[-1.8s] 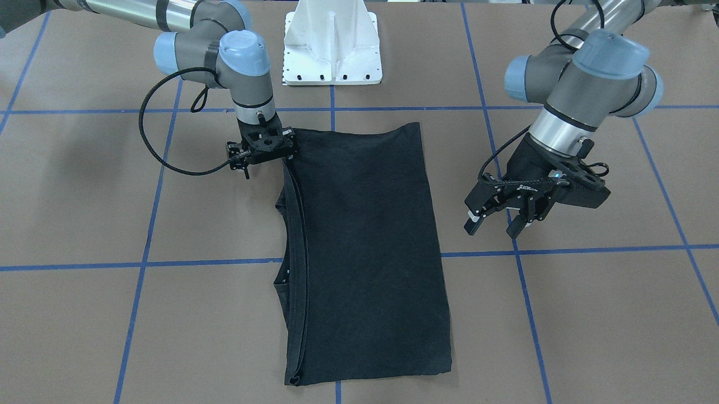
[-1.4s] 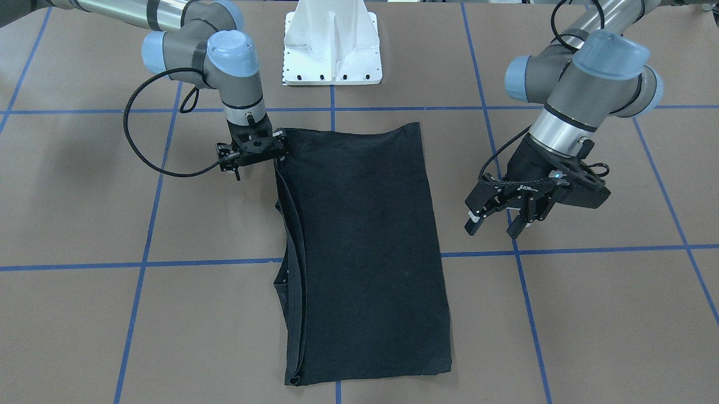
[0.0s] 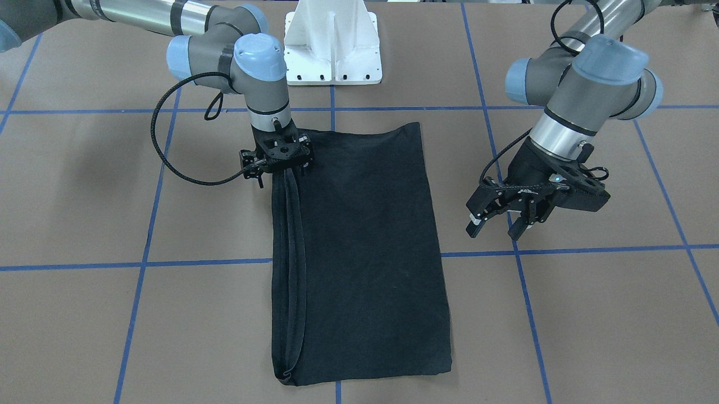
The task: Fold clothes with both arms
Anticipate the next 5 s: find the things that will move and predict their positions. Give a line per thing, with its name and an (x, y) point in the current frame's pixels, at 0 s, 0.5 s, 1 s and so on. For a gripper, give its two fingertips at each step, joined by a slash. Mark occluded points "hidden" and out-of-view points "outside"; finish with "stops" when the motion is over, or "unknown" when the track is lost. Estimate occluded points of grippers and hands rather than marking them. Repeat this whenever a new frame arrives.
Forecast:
robot's left gripper: (510, 238)/(471, 235) (509, 238)/(470, 234) (508, 237)/(469, 234) (502, 235)/(464, 232) (500, 234)/(462, 231) stops
robot's right gripper: (300, 174)/(264, 186) (295, 174)/(259, 185) (294, 174)/(258, 185) (282, 184)/(245, 195) (266, 190)/(228, 201) (272, 186)/(233, 199) (295, 186)/(257, 200) (297, 189)/(261, 202) (291, 191)/(255, 203) (280, 197)/(242, 209) (270, 206)/(231, 217)

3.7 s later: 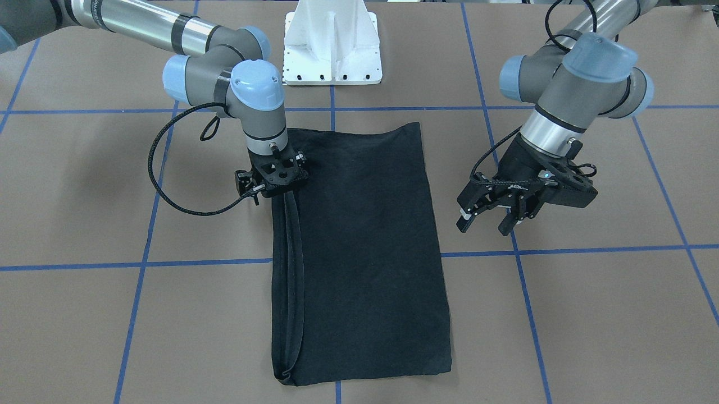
robot's left gripper: (500, 233)/(462, 230) (496, 232)/(458, 228) (496, 232)/(457, 228) (496, 233)/(458, 229) (497, 234)/(458, 230) (497, 234)/(459, 230) (497, 234)/(459, 230) (496, 234)/(458, 230) (493, 233)/(455, 229) (492, 233)/(454, 229) (484, 224)/(446, 217)
robot's right gripper: (295, 189)/(258, 202) (287, 193)/(250, 205) (275, 201)/(236, 213) (271, 207)/(232, 219) (282, 209)/(242, 222) (299, 223)/(259, 236) (299, 241)/(260, 255) (287, 248)/(248, 261) (271, 252)/(230, 265) (277, 250)/(236, 265) (290, 230)/(248, 244)

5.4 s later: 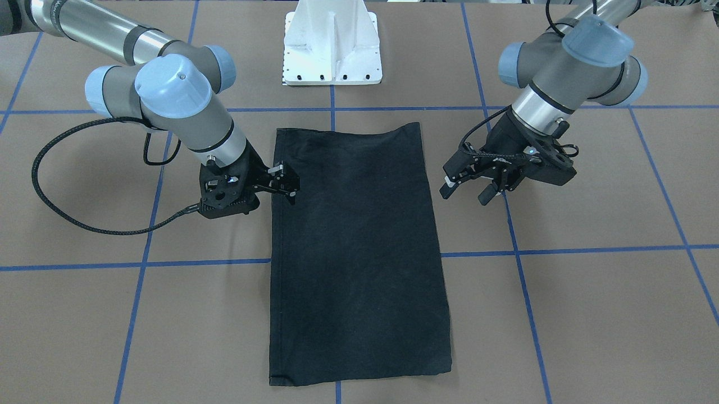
robot's left gripper: (479, 204)/(444, 197) (446, 166)/(419, 163) (441, 144)/(416, 143) (429, 133)/(404, 132) (422, 128)/(398, 128) (419, 127)/(395, 127) (412, 128)/(394, 128) (407, 130)/(399, 130) (411, 132)/(402, 132) (410, 133)/(403, 133) (405, 131)/(404, 131)
robot's right gripper: (292, 204)/(250, 213) (297, 166)/(257, 171) (302, 141)/(263, 147) (303, 136)/(264, 142) (301, 135)/(262, 141) (301, 135)/(262, 141) (301, 134)/(262, 141) (297, 134)/(260, 142) (297, 134)/(260, 142) (297, 134)/(260, 141) (304, 130)/(268, 134)

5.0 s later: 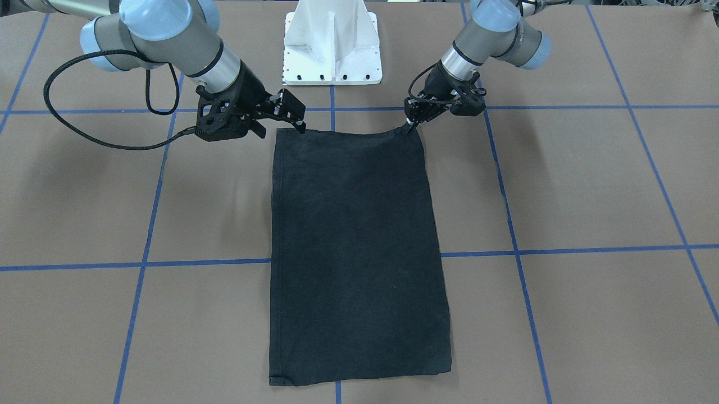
robot's right gripper: (303, 130)/(267, 135) (314, 130)/(281, 129) (308, 137)/(276, 134) (305, 138)/(273, 134) (305, 138)/(273, 133) (306, 139)/(274, 134) (307, 139)/(276, 134) (306, 139)/(279, 135) (304, 139)/(284, 136) (298, 139)/(290, 138) (296, 138)/(294, 138)

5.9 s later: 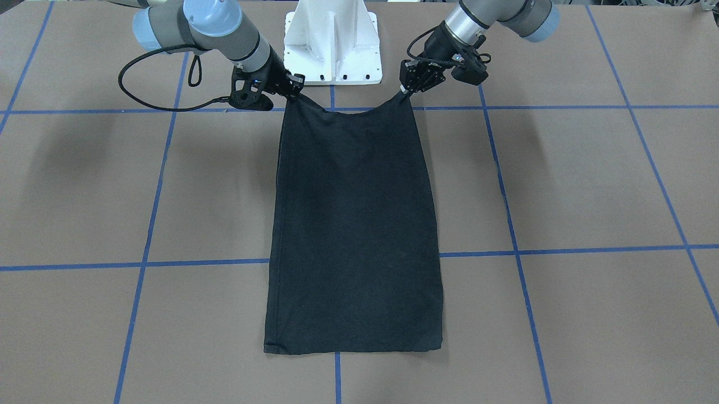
black garment: (354, 233) (355, 206) (357, 178) (358, 169) (358, 178) (358, 187) (360, 200) (362, 209) (362, 211) stops
robot's left gripper: (398, 101)/(397, 101) (385, 64)/(384, 64) (384, 40)/(383, 40) (384, 32)/(383, 32) (386, 55)/(385, 55) (404, 103)/(403, 103) (432, 137)/(431, 137) (420, 176)/(420, 176) (435, 196)/(434, 196) (437, 216)/(437, 217) (442, 222)/(441, 223)
robot's right gripper: (295, 100)/(295, 100) (282, 81)/(282, 81) (278, 60)/(278, 60) (277, 66)/(276, 66) (271, 95)/(270, 95) (267, 120)/(267, 120) (273, 160)/(272, 160) (283, 186)/(282, 186) (286, 203)/(285, 203) (281, 221)/(281, 221) (279, 233)/(278, 233)

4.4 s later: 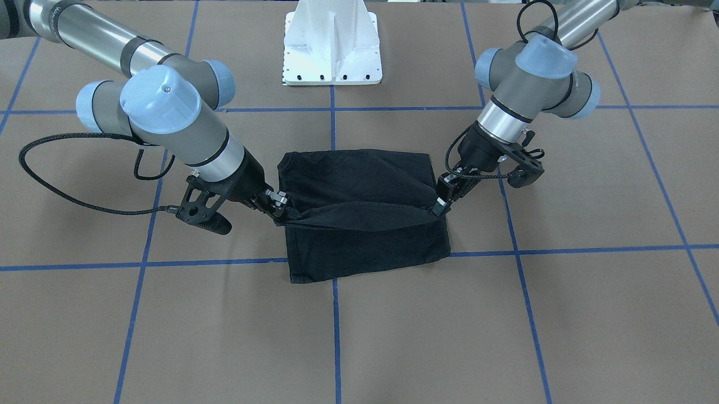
robot's left gripper: (437, 214)/(436, 214) (441, 221)/(440, 222) (444, 225)/(443, 225) (439, 226)/(438, 226) (453, 227)/(437, 234) (464, 227)/(442, 237) stops
robot's right gripper: (282, 217)/(281, 217) (279, 232)/(279, 232) (278, 234)/(278, 234) (281, 235)/(276, 233) (291, 238)/(261, 229) (301, 233)/(265, 225) (308, 226)/(269, 227) (312, 217)/(274, 230) (312, 216)/(286, 227) (310, 220)/(286, 231) (311, 220)/(291, 229)

